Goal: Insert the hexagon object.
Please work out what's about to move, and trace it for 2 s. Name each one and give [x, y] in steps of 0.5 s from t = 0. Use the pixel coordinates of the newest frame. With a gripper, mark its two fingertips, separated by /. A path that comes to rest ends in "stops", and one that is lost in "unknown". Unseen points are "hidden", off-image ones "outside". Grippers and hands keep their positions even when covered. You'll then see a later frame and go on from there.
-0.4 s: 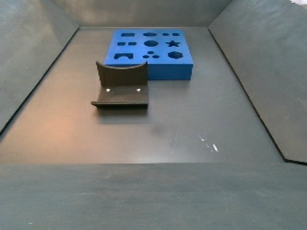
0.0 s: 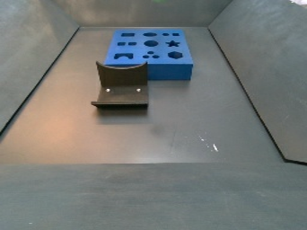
green hexagonal peg: [158, 0] [156, 20] [174, 30] [177, 41] [178, 51]
robot gripper: outside [147, 15]/[166, 15] [165, 27]/[183, 27] [168, 41]/[186, 39] [169, 51]/[186, 50]

